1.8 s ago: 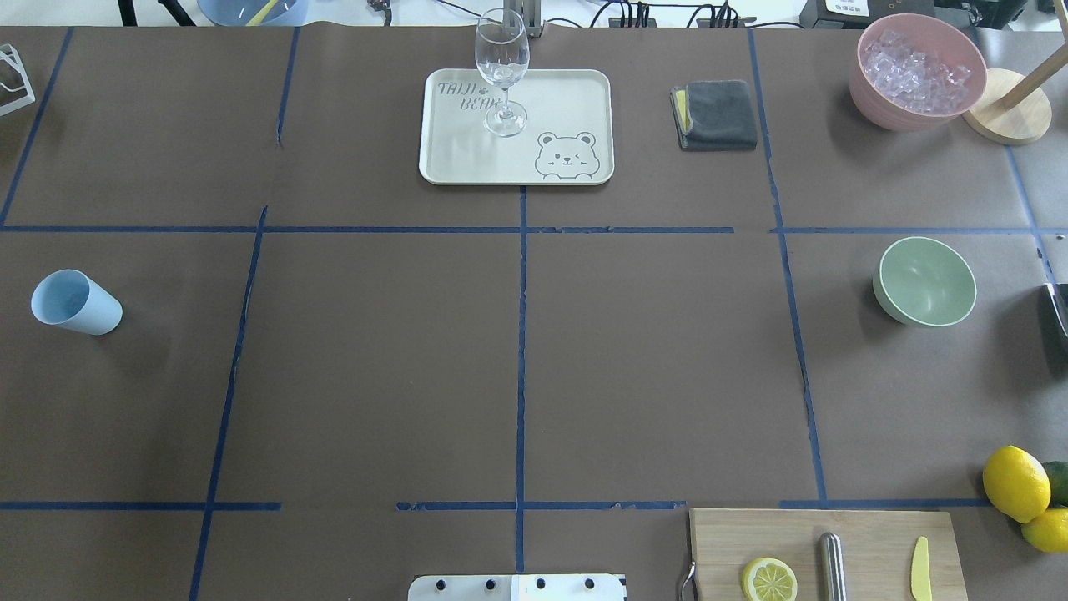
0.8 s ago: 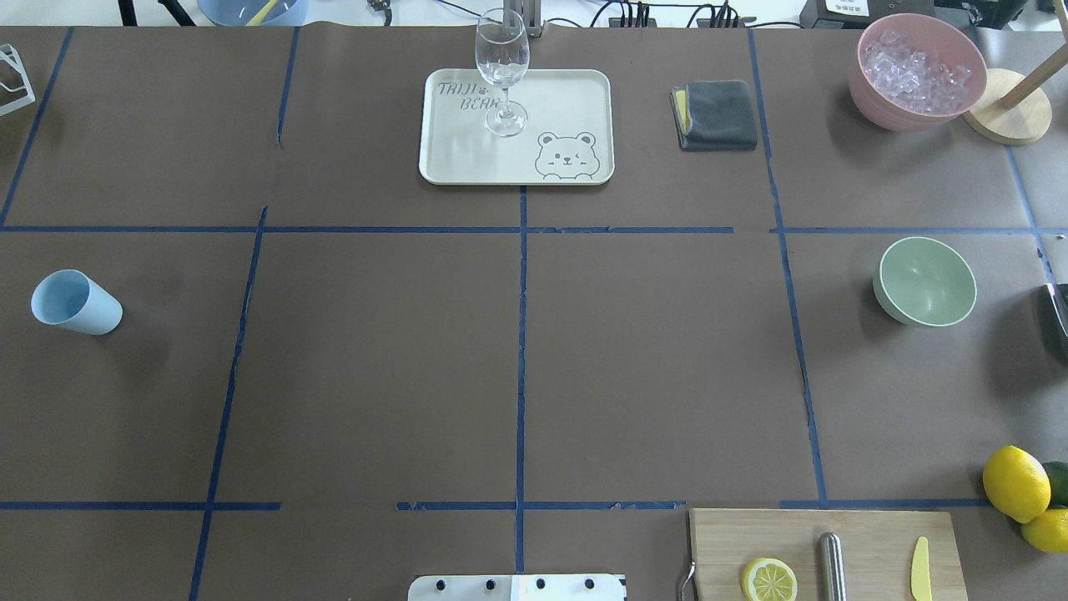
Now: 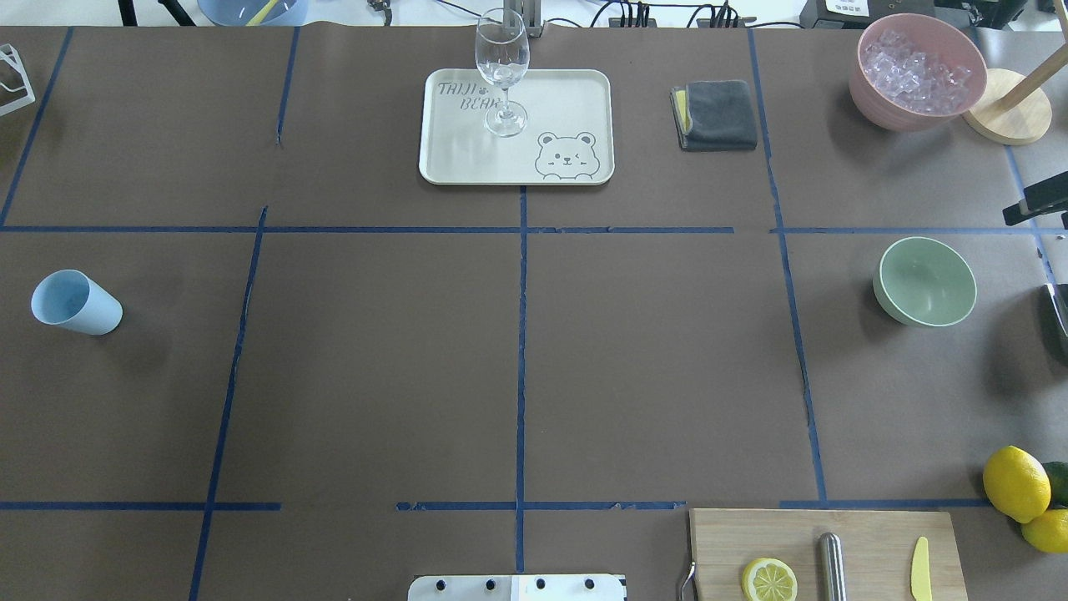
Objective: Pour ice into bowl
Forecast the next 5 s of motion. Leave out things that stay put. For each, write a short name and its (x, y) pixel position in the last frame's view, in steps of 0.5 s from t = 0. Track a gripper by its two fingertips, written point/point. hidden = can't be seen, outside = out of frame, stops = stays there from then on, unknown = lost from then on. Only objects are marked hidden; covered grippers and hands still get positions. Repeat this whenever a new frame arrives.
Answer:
green bowl: (924, 282) (924, 282) (921, 283) (918, 283) (913, 283) (866, 251) (775, 196) (667, 180) (591, 203) (552, 222) (547, 228)
robot's left gripper: outside outside outside outside outside outside outside/(19, 306) outside/(64, 340) (31, 331)/(95, 329) (44, 309)/(108, 306) (66, 305)/(129, 302)
robot's right gripper: (1009, 218)/(1063, 222) (953, 256)/(1005, 257) (938, 282)/(987, 282) (931, 283)/(962, 284) (937, 286)/(939, 287) (900, 262)/(902, 262) (804, 208)/(806, 209) (681, 202)/(683, 203) (619, 220)/(623, 221) (596, 241)/(600, 242) (591, 245)/(594, 246)

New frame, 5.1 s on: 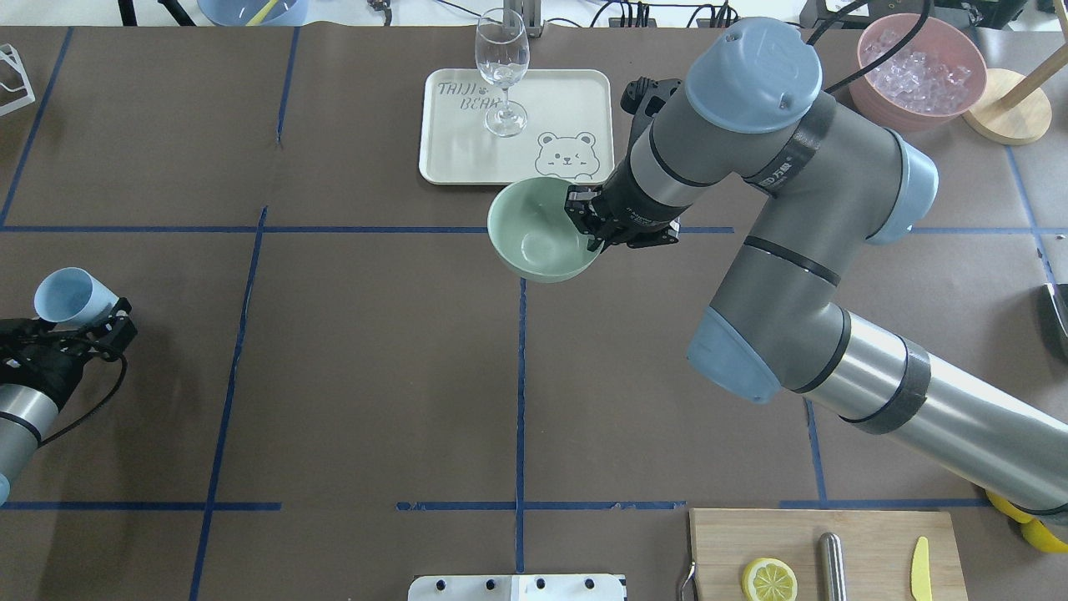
green bowl: (546, 229) (536, 235) (504, 271) (440, 303) (409, 320) stops
light blue cup: (78, 300) (77, 297) (65, 258) (61, 246) (64, 243) (90, 232) (168, 232) (219, 248) (278, 277) (303, 272) (310, 266)
clear ice cubes: hidden hidden hidden hidden hidden (100, 234) (169, 236) (219, 252) (274, 280) hidden hidden
robot's left gripper: (65, 306)/(128, 303) (69, 303)/(125, 300) (61, 262)/(108, 262) (59, 244)/(108, 247) (58, 238)/(112, 247) (80, 223)/(135, 238) (158, 223)/(212, 242) (211, 248)/(261, 270) (252, 253)/(293, 280) (282, 244)/(307, 273) (304, 237)/(307, 264)
robot's right gripper: (590, 245)/(593, 246) (586, 248)/(589, 249) (558, 281)/(561, 281) (480, 317)/(483, 318) (444, 321)/(457, 322) (404, 304)/(464, 312) (470, 278)/(536, 289) (540, 273)/(605, 282) (556, 277)/(621, 284) stops

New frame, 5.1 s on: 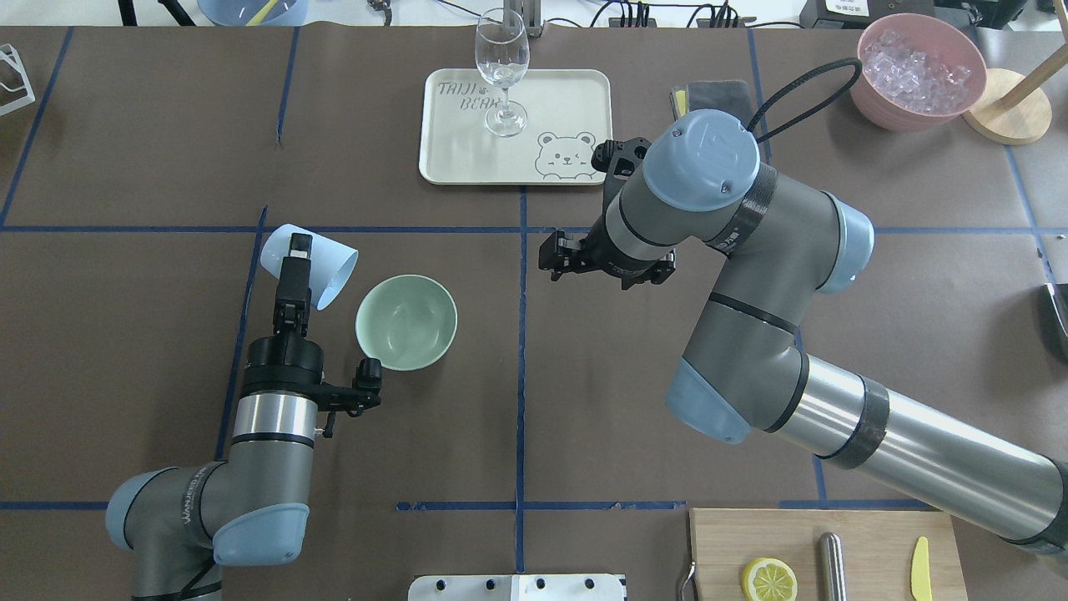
light blue cup: (309, 264) (305, 262) (304, 262) (308, 259) (305, 268) (264, 276) (206, 268) (126, 257) (101, 251) (88, 255) (77, 260)
robot's left gripper: (305, 237)/(302, 263) (305, 237)/(293, 261) (304, 234)/(293, 258) (311, 231)/(305, 259) (305, 243)/(310, 276) (237, 242)/(256, 279) (147, 233)/(181, 271) (102, 232)/(149, 267) (82, 235)/(137, 262) (66, 255)/(122, 273) (65, 258)/(120, 269)
robot's right gripper: (556, 275)/(620, 283) (554, 273)/(618, 282) (553, 273)/(618, 281) (549, 273)/(614, 282) (542, 271)/(607, 280) (523, 273)/(589, 282) (466, 283)/(533, 294) (417, 303)/(483, 311) (414, 322)/(473, 327) (435, 329)/(462, 331) (448, 330)/(451, 330)

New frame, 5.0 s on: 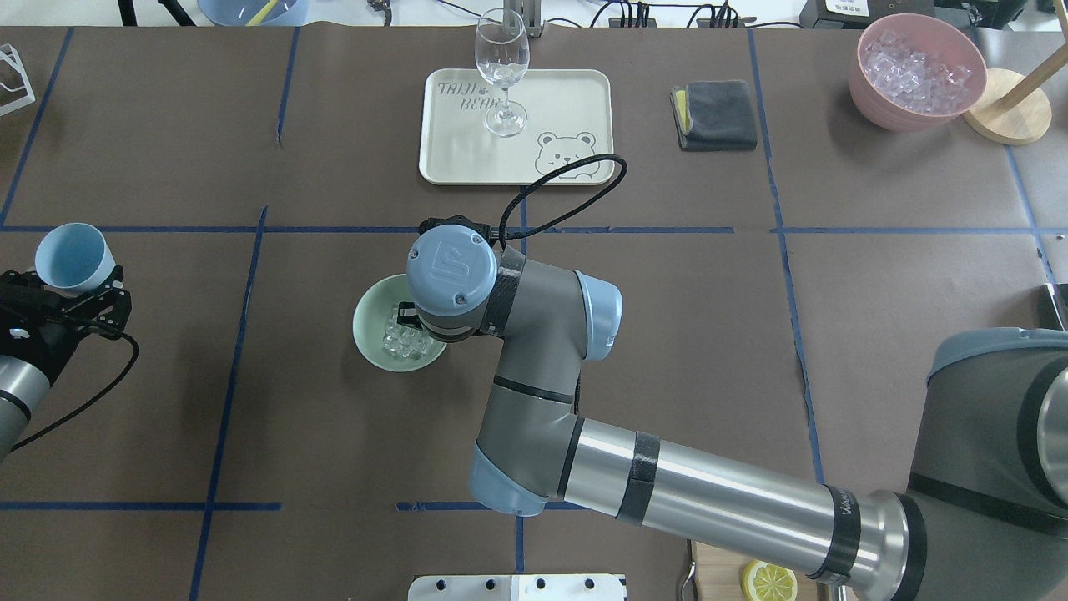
green bowl: (402, 322) (403, 314) (475, 279) (624, 256) (687, 264) (718, 275) (763, 295) (841, 321) (918, 331) (934, 334) (934, 334)
light blue cup: (77, 260) (71, 264) (66, 273) (73, 289) (84, 299) stops
clear ice cubes: (409, 334) (411, 326) (480, 293) (620, 274) (680, 282) (709, 291) (751, 311) (823, 333) (897, 342) (914, 344) (914, 344)
robot's left gripper: (65, 258)/(120, 269) (59, 268)/(112, 271) (60, 283)/(108, 278) (68, 293)/(114, 285) (71, 300)/(123, 293) (55, 301)/(120, 291) (8, 283)/(82, 278) outside/(70, 250) outside/(68, 241) outside/(78, 248) (12, 254)/(88, 259)
robot's right gripper: (448, 330)/(451, 330) (462, 309)/(465, 309) (565, 276)/(568, 277) (676, 261)/(679, 261) (729, 265)/(733, 265) (753, 270)/(756, 270) (799, 291)/(802, 290) (882, 316)/(885, 315) (957, 327)/(960, 326) (970, 324)/(1002, 319) (1025, 307)/outside

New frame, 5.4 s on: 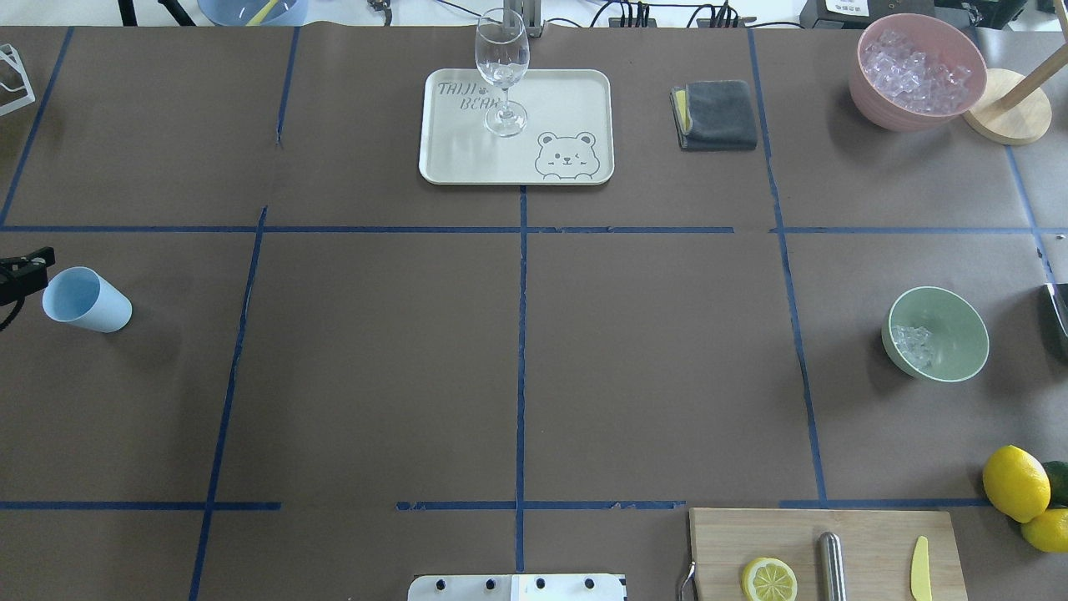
robot's left gripper: outside/(50, 255) outside outside outside outside outside outside outside stops

